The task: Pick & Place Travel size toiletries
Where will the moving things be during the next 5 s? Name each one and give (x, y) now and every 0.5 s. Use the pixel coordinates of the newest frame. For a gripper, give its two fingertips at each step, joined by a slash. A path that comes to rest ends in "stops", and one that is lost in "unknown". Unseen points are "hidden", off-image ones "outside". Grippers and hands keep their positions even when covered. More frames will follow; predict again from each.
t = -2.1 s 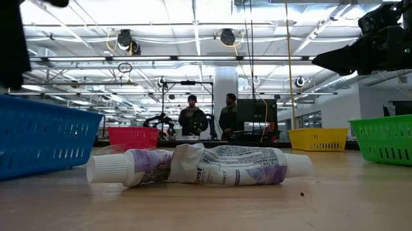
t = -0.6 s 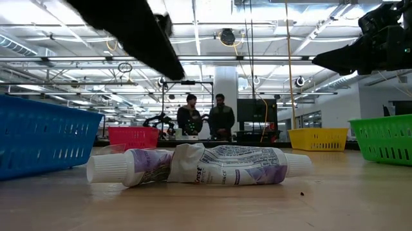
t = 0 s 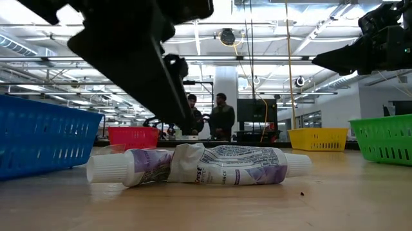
white and purple toothpaste tube: (161, 167) (161, 166) (171, 157) (171, 157) (168, 158) (167, 158) (167, 158) (167, 158) (170, 156) (173, 154) (189, 117)
robot's left gripper: (193, 131)/(179, 124) (162, 165)/(146, 163) (150, 171)/(147, 178) (170, 163)/(157, 175) (171, 171)/(153, 177) (179, 168)/(165, 173) (178, 168)/(163, 174) (173, 170)/(158, 175) (171, 170)/(160, 175) (170, 170)/(167, 171) (189, 129)/(187, 129)

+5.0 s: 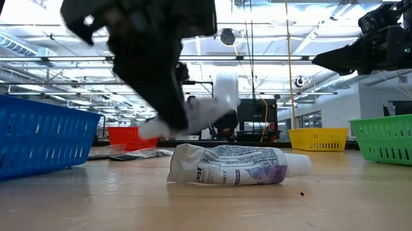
white and purple toothpaste tube: (189, 117) (164, 22) (68, 33) (37, 58) (5, 82) hidden hidden hidden hidden hidden hidden
robot's left gripper: (189, 129)/(187, 129) (165, 38)/(164, 35) (70, 49)/(70, 47) (2, 91)/(3, 89) outside (1, 100)/(2, 84) outside outside (148, 12)/outside (219, 55)/(217, 38) (249, 138)/(251, 135)

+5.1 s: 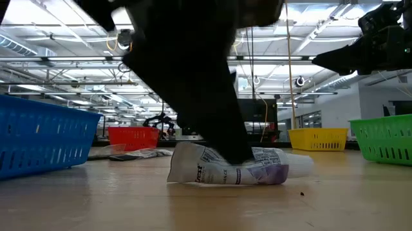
white and purple toothpaste tube: (239, 164) (245, 163) (252, 139) (255, 110) hidden (48, 1) (32, 28) (16, 62) hidden hidden hidden
robot's left gripper: (243, 155)/(245, 159) (235, 168)/(241, 180) (240, 168)/(240, 170) (254, 51)/(255, 48) outside outside (48, 39)/(49, 38) outside outside/(0, 83) outside outside

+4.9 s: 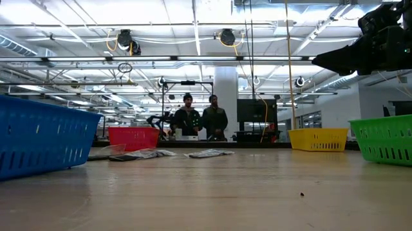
plastic-wrapped dark toiletry: (142, 155) (142, 155) (142, 155) (142, 155) (142, 155) (142, 155) (143, 155) (144, 155) (147, 155) (153, 153) (151, 117)
robot's left gripper: outside outside outside (103, 23)/(98, 14) (138, 83)/(140, 78) (157, 132)/(161, 129) (149, 140)/(164, 136) (142, 166)/(156, 166) (140, 167)/(146, 168) (153, 155)/(154, 155) (158, 117)/(158, 117)

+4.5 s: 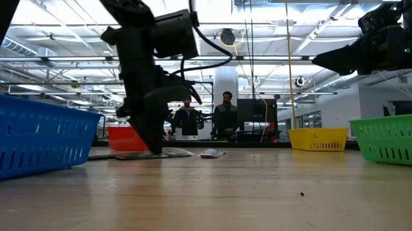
plastic-wrapped dark toiletry: (153, 153) (151, 117) (148, 99) (146, 106) (132, 124) hidden hidden hidden hidden hidden hidden
black comb: (143, 153) (143, 153) (143, 153) (143, 153) (143, 153) (143, 153) (143, 153) (143, 153) (143, 153) (146, 153) (154, 153)
robot's left gripper: (153, 155)/(154, 155) (158, 117)/(158, 117) (151, 75)/(151, 75) (150, 104)/(150, 104) (136, 120)/(136, 120) (135, 119)/(136, 119) (145, 106)/(150, 103) (145, 101)/(153, 96) (131, 156)/(142, 157) (131, 161)/(142, 164) (135, 163)/(137, 163)

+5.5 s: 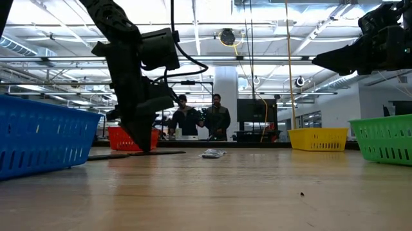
black comb: (156, 153) (129, 153) (129, 153) (129, 153) (133, 153) (151, 154) (162, 154) (171, 154) (192, 153) (205, 153) (204, 153)
robot's left gripper: (136, 161)/(136, 161) (137, 143)/(137, 143) (119, 146)/(121, 146) (112, 145)/(119, 147) (130, 159)/(140, 158) (184, 153)/(194, 146) (149, 122)/(155, 116) (126, 159)/(126, 159) (167, 157)/(168, 157) (183, 147)/(184, 147) (193, 140)/(194, 140)
robot's right gripper: (318, 58)/(314, 61) (318, 58)/(314, 61) (320, 40)/(315, 50) (319, 33)/(315, 46) (315, 46)/(314, 57) (299, 35)/(298, 43) (241, 79)/(243, 81) (201, 112)/(204, 112) (207, 128)/(210, 127) (218, 139)/(225, 138) (219, 139)/(229, 146)

